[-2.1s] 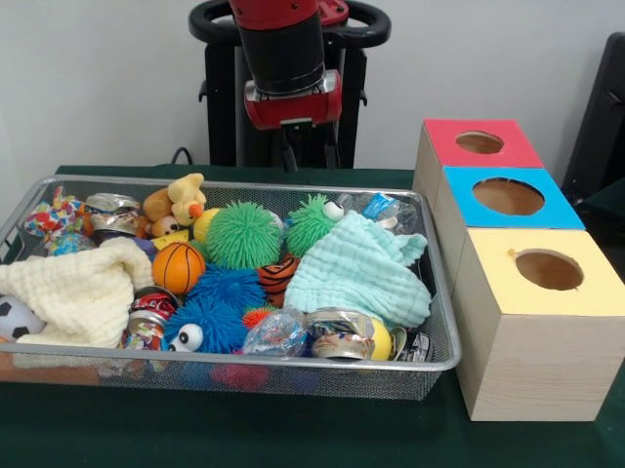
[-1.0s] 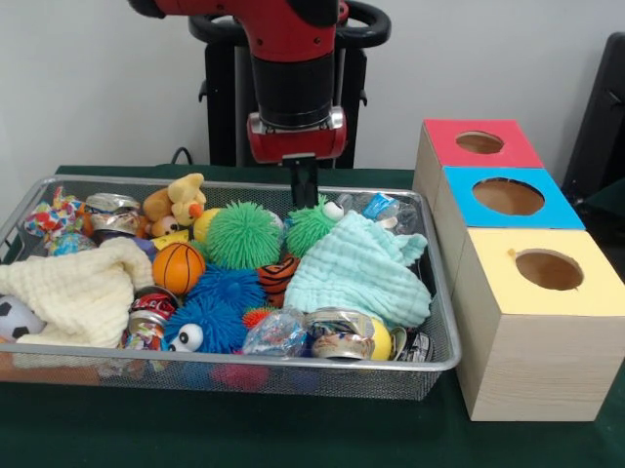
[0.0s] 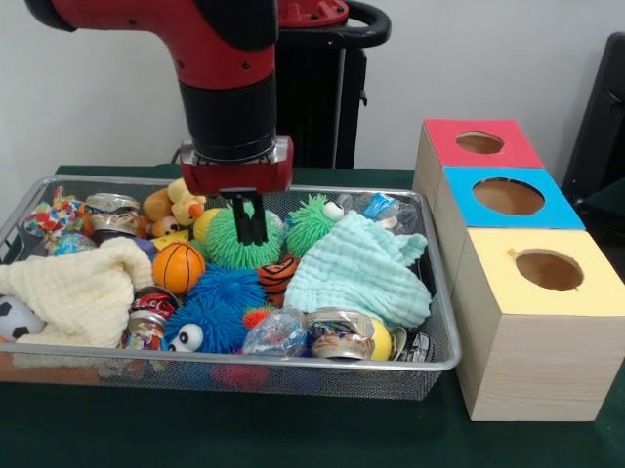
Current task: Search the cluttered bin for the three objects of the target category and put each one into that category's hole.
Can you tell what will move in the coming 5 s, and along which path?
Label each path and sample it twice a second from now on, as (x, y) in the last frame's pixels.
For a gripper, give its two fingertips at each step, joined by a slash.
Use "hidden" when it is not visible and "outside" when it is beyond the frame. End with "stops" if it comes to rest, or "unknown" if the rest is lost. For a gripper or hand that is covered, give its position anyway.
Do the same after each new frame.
gripper: (249, 242)/(249, 242) (221, 269)/(221, 269) (222, 284)/(222, 284) (268, 275)/(233, 279) (272, 268)/(233, 272) (244, 266)/(205, 269) (233, 265)/(193, 268) (266, 304)/(224, 308) (256, 355)/(216, 359) (252, 360)/(214, 364) (247, 352)/(209, 356)

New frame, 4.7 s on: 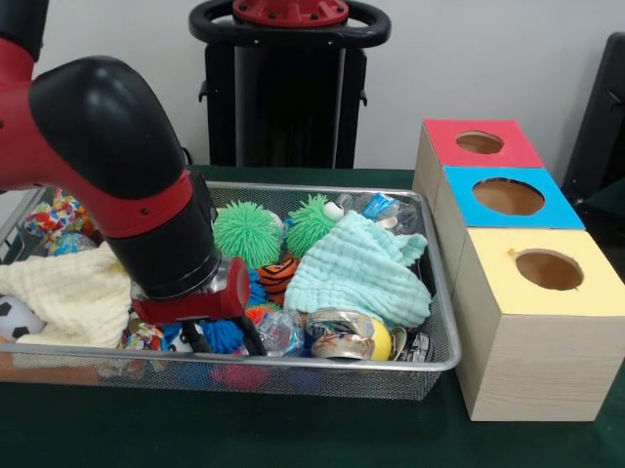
gripper: (252, 360)/(215, 364) (245, 348)/(207, 353) (219, 328)/(177, 332) (209, 326)/(166, 330) (205, 336)/(163, 341) (185, 323)/(148, 327) (189, 306)/(152, 311) (206, 318)/(169, 323) (198, 350)/(162, 354) (172, 369)/(138, 371) (161, 355)/(127, 358)

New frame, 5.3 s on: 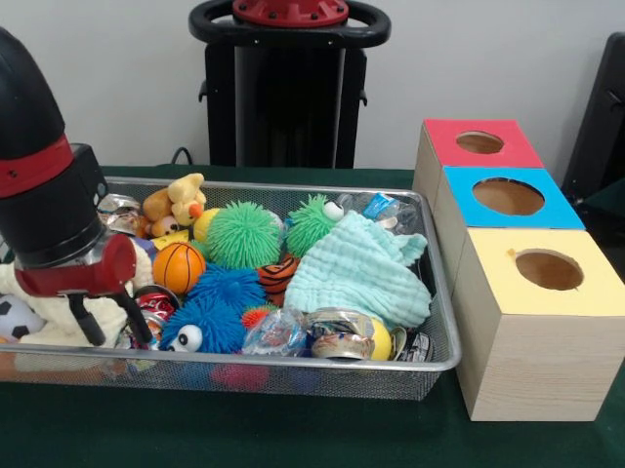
gripper: (139, 343)/(103, 346) (110, 329)/(110, 329) (120, 323)/(106, 324) (142, 319)/(106, 322) (142, 333)/(105, 337) (144, 352)/(105, 355) (144, 350)/(104, 353) (143, 350)/(106, 352) (139, 349)/(139, 349) (140, 349)/(140, 349) (161, 350)/(122, 353)

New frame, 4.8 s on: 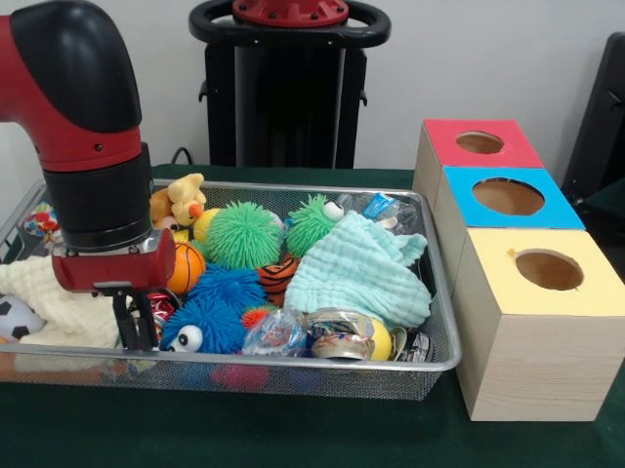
crumpled multicolored paper: (137, 347) (139, 348) (141, 350) (140, 350) (136, 348) (130, 345) (128, 345) (130, 346) (132, 338) (140, 311) (144, 303)
gripper: (142, 349)/(136, 349) (174, 354)/(134, 357) (194, 348)/(155, 352) (185, 346)/(147, 349) (161, 348)/(124, 351) (153, 349)/(117, 351) (142, 349)/(127, 350) (135, 350)/(135, 350) (130, 341)/(130, 341) (142, 289)/(142, 289) (148, 285)/(148, 285)

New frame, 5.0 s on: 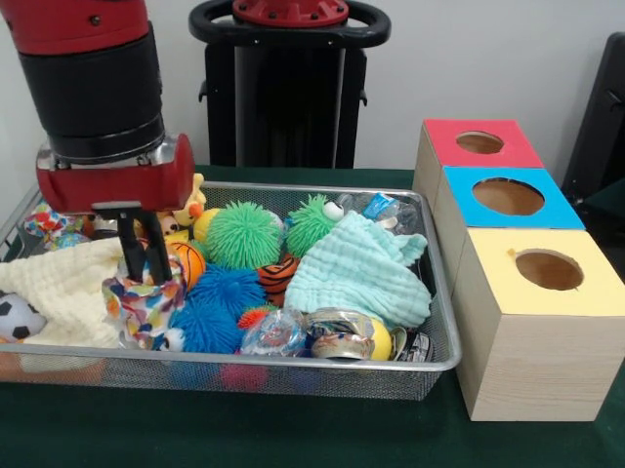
crumpled multicolored paper: (144, 303) (241, 287) (388, 248) (475, 217) (460, 206) (430, 204) (449, 201) (458, 200) (475, 188) (518, 179) (552, 194)
gripper: (149, 285)/(149, 285) (229, 278)/(229, 278) (408, 232)/(408, 232) (533, 191)/(533, 191) (486, 185)/(486, 185) (452, 184)/(452, 184) (482, 188)/(482, 188) (488, 187)/(488, 187) (501, 167)/(501, 167) (553, 148)/(553, 148) (584, 168)/(584, 168)

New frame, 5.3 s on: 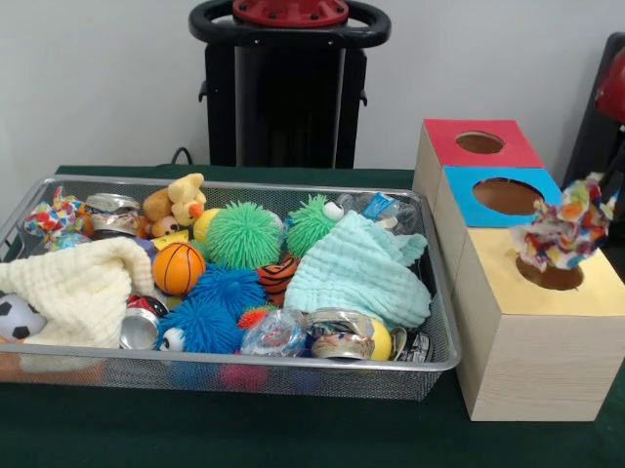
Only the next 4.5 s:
crumpled multicolored paper: (564, 225) (557, 267) (542, 269) (511, 266) (513, 262) (529, 260) (534, 262) (536, 269) hidden hidden
gripper: (598, 210)/(598, 210) (574, 263)/(574, 263) (530, 274)/(530, 274) (480, 260)/(480, 260) (491, 257)/(491, 257) (520, 254)/(520, 254) (524, 255)/(524, 255) (529, 269)/(529, 269) (521, 289)/(521, 289) (525, 296)/(525, 296)

